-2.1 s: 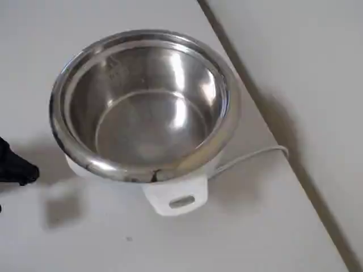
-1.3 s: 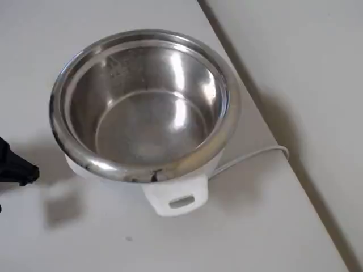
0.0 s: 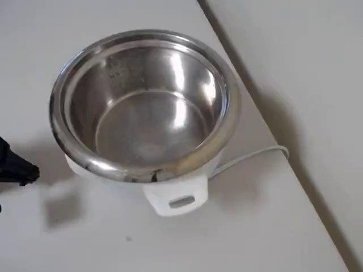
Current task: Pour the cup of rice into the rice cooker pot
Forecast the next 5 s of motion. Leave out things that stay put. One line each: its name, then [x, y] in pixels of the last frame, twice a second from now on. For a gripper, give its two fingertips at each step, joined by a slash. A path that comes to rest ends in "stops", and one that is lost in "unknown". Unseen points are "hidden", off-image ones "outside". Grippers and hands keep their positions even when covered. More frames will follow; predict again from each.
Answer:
clear plastic cup: hidden hidden hidden hidden hidden hidden hidden [70, 37] [68, 23] [75, 10] [99, 7]
white rice: hidden hidden hidden hidden hidden hidden hidden [71, 39] [70, 24] [77, 12] [100, 9]
black robot gripper: [37, 176]/[37, 170] [34, 160]/[30, 150] [36, 145]/[28, 130] [62, 131]/[47, 113] [88, 118]/[66, 95] [101, 99]/[75, 76] [96, 74]/[69, 55] [91, 48]/[62, 34] [89, 33]/[56, 15] [95, 27]/[63, 4] [110, 28]/[89, 2]

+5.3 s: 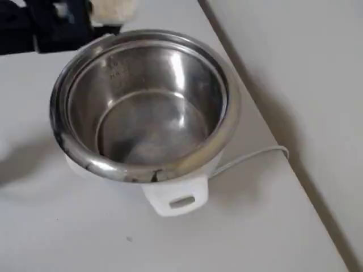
clear plastic cup: [113, 6] [136, 20] [132, 15] [131, 14] [135, 19] [138, 23] [141, 26] hidden hidden [68, 57] hidden
white rice: [113, 7] [135, 23] [139, 63] [143, 93] [146, 106] [149, 120] [150, 128] stops
black robot gripper: [120, 29]/[105, 1] [140, 27]/[124, 0] [137, 19]/[133, 0] [137, 16]/[142, 0] [140, 20]/[148, 1] [143, 23]/[155, 1] [145, 25]/[159, 1] outside outside [78, 78]/[61, 51] [91, 90]/[71, 66]

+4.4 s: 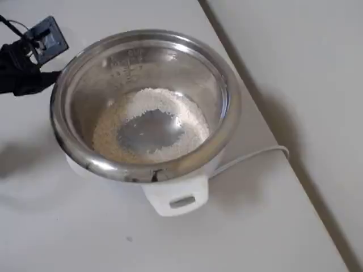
black robot gripper: [75, 75]/[60, 48] [88, 87]/[69, 63] [102, 100]/[79, 78] [107, 104]/[82, 82] [108, 105]/[78, 80] [105, 101]/[72, 76] [97, 87]/[68, 72] [84, 88]/[60, 80] [64, 110]/[47, 106] [44, 132]/[33, 132] [33, 143]/[26, 142]

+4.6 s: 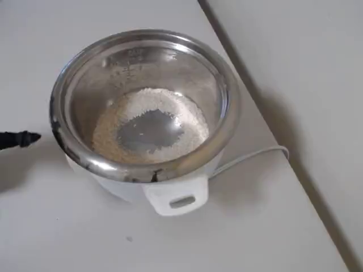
black robot gripper: [40, 137]/[31, 138] [31, 145]/[25, 142] [22, 153]/[19, 147] [26, 165]/[25, 158] [39, 176]/[39, 170] stops

